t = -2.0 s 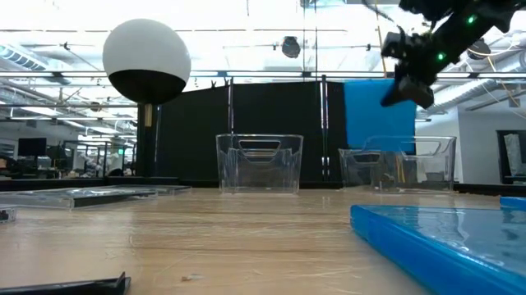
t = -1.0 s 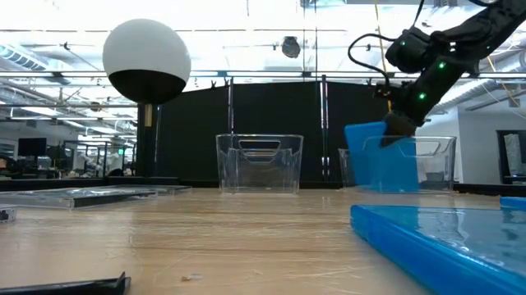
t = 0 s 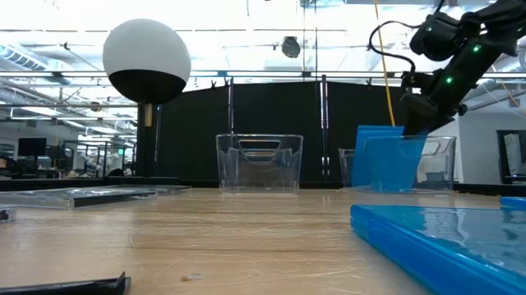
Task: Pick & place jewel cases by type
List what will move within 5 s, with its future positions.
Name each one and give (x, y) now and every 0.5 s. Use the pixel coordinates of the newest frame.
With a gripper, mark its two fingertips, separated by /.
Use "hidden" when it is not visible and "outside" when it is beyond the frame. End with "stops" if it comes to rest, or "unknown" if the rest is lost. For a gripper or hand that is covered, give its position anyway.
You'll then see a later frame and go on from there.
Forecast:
blue translucent disc case: (388, 158) (387, 157) (393, 179) (394, 184) (404, 184) (416, 186) (427, 187) (430, 188) (425, 188) (420, 185) (429, 187)
clear plastic bin: (400, 165) (400, 165) (400, 165) (400, 165) (408, 164) (417, 163) (427, 162) (430, 163) (426, 163) (420, 161) (428, 162)
right gripper: (404, 138)/(406, 136) (415, 127)/(405, 125) (405, 120)/(394, 114) (395, 161)/(391, 157) (404, 174)/(401, 172) (418, 177)/(415, 175) (431, 180)/(429, 179) (434, 183)/(431, 181) (431, 184)/(429, 182) (412, 180)/(408, 178) (405, 178)/(400, 176)

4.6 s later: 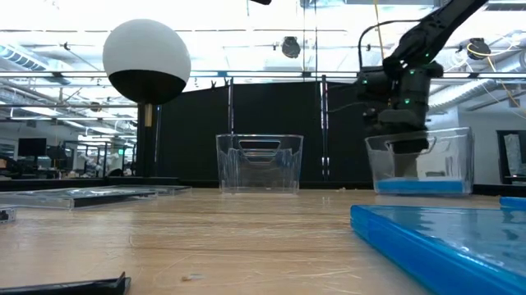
blue translucent disc case: (420, 185) (432, 187) (442, 188) stops
clear plastic bin: (420, 161) (430, 162) (439, 162) stops
blue translucent disc case: (468, 244) (468, 244) (468, 244) (468, 244) (468, 244) (468, 244) (465, 244) (444, 241) (398, 224) (368, 216) (337, 207)
blue translucent disc case: (518, 203) (518, 203) (518, 203) (518, 203) (518, 203) (518, 203) (517, 203) (511, 203) (499, 204) (490, 207) (480, 209)
left gripper: (269, 3)/(265, 2) (269, 4)/(265, 3) (268, 5)/(264, 5) (261, 12)/(258, 13) (256, 13)/(251, 15) (313, 43)/(309, 44) (369, 108)/(364, 108) (421, 208)/(415, 211) (359, 195)/(353, 197) (345, 168)/(340, 169) (331, 141)/(326, 141)
right gripper: (406, 180)/(402, 179) (404, 177)/(400, 175) (407, 160)/(399, 155) (426, 88)/(406, 69) (519, 61)/(483, 27) outside outside outside outside outside outside

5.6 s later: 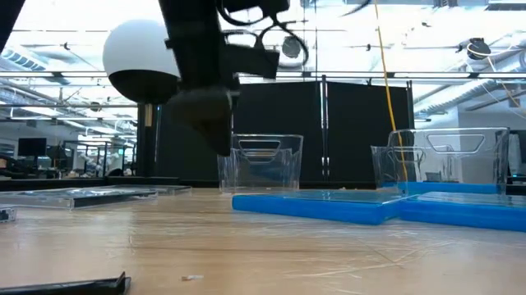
blue translucent disc case: (325, 204) (325, 204) (315, 204) (305, 204) (293, 203) (288, 204) (337, 204) stops
blue translucent disc case: (477, 210) (477, 210) (465, 210) (457, 207) (448, 203) (440, 180) (426, 178) (427, 191) (427, 191) (424, 190) (420, 190)
left gripper: (228, 154)/(224, 154) (248, 194)/(243, 194) (269, 193)/(262, 193) (262, 193)/(255, 193) (253, 193)/(247, 193) (259, 193)/(252, 193) (270, 194)/(263, 195) stops

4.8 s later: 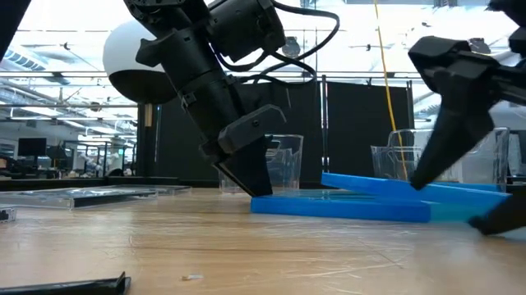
blue translucent disc case: (419, 189) (421, 190) (423, 188) (426, 186) (440, 149) (451, 87) (458, 55) (460, 44) (458, 41) (447, 51) (439, 57)
left gripper: (269, 194)/(261, 196) (269, 194)/(261, 196) (269, 194)/(261, 196) (269, 194)/(261, 196) (270, 194)/(261, 195) (271, 194)/(263, 195) (280, 170)/(272, 171) (293, 130)/(287, 132) (277, 97)/(272, 99) (218, 74)/(215, 77) (165, 58)/(164, 63)
right gripper: (472, 223)/(415, 186) (457, 210)/(414, 174) (444, 200)/(416, 171) (432, 190)/(418, 169) (448, 125)/(440, 117) outside outside outside (485, 17)/(481, 13) (476, 11)/(471, 10) (468, 5)/(463, 6)

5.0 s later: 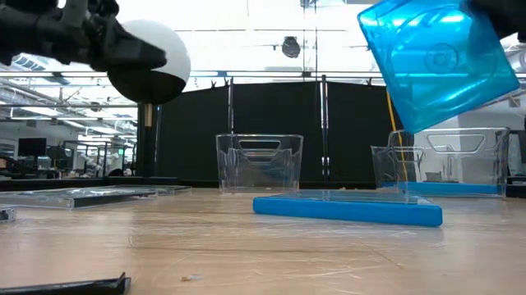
blue translucent disc case: (445, 188) (445, 188) (445, 188) (445, 188) (440, 188) (414, 188) stops
clear plastic bin: (442, 163) (442, 163) (442, 163) (442, 163) (437, 163) (412, 160) stops
blue translucent disc case: (439, 57) (442, 60) (413, 48) (425, 93) (407, 112) (398, 106) (399, 117) (391, 93) (398, 105) (395, 109) (399, 121)
left gripper: (165, 58)/(164, 63) (153, 69)/(152, 74) (157, 81)/(156, 86) stops
right gripper: (468, 5)/(463, 6) (472, 4)/(465, 7) (437, 4)/(435, 7) (422, 59)/(424, 57) (408, 75)/(410, 72) (406, 62)/(406, 60) (404, 73)/(405, 70) (404, 54)/(404, 52) (404, 69)/(405, 67) (400, 73)/(401, 71) (397, 86)/(398, 84)

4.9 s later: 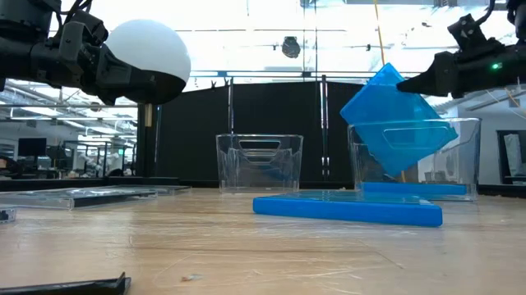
blue translucent disc case: (413, 188) (413, 188) (413, 188) (413, 188) (413, 188) (414, 188) (415, 188) (407, 188) (407, 188) (407, 188) (375, 187)
clear plastic bin: (415, 159) (415, 159) (415, 159) (415, 159) (415, 159) (416, 159) (415, 159) (406, 161) (406, 161) (407, 161) (377, 161)
blue translucent disc case: (399, 120) (402, 128) (407, 158) (408, 161) (408, 161) (408, 162) (404, 162) (396, 162) (396, 162) (393, 163) (364, 164)
right gripper: (397, 87)/(399, 84) (395, 84)/(397, 82) (392, 83)/(393, 68) (389, 63)/(395, 45) (373, 88)/(374, 85) (365, 122)/(367, 119) (371, 137)/(373, 134) (361, 129)/(362, 127) (339, 107)/(341, 104) (353, 150)/(350, 147) (355, 152)/(352, 149)

